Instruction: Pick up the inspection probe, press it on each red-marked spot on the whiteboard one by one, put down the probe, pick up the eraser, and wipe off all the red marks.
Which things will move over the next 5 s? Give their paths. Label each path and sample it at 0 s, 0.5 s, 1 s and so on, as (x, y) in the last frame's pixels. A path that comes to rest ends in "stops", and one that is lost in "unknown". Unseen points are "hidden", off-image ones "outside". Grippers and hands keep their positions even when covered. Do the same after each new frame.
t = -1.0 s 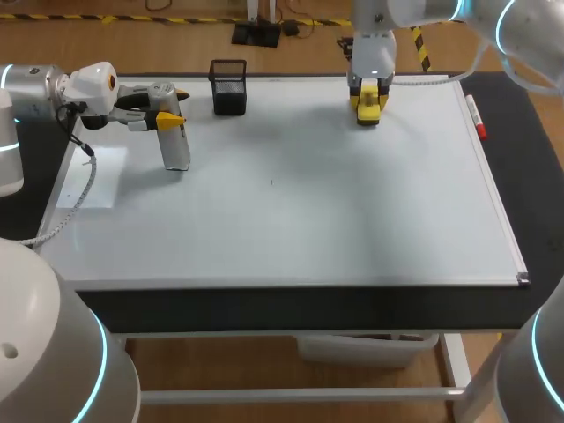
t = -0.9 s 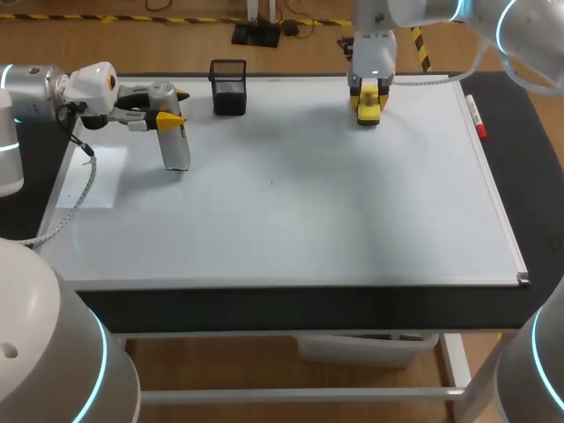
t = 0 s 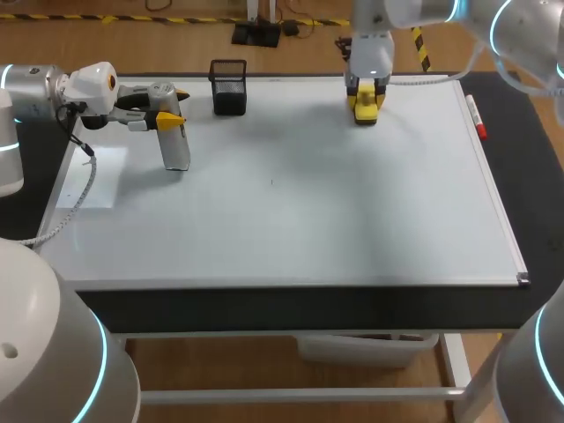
silver inspection probe: (170, 127) (170, 127) (170, 127) (170, 127) (170, 127) (170, 127) (170, 127) (173, 125) (183, 107) (204, 74) (218, 47)
robot's left gripper: (179, 105) (179, 105) (179, 105) (179, 105) (179, 105) (179, 105) (179, 105) (179, 105) (194, 86) (219, 49) (232, 24)
robot's right gripper: (367, 105) (367, 104) (370, 96) (382, 88) (390, 82) (395, 67) (401, 59) stops

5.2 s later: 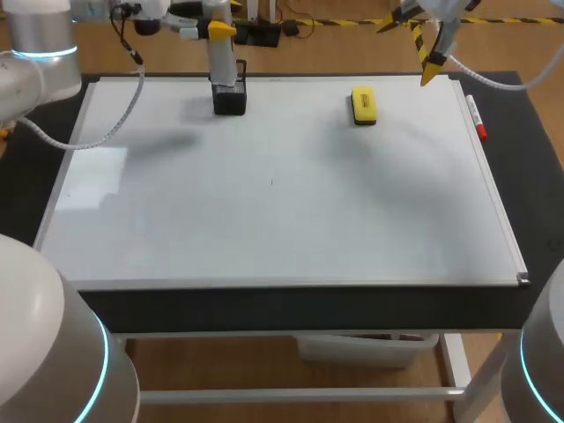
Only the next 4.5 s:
silver inspection probe: (221, 38) (225, 28) (225, 27) (225, 26) (225, 34) (226, 46) (226, 56) (226, 63) stops
robot's left gripper: (232, 15) (235, 7) (234, 2) (234, 6) (235, 13) (236, 23) (236, 34) (236, 40) (237, 42) (232, 35)

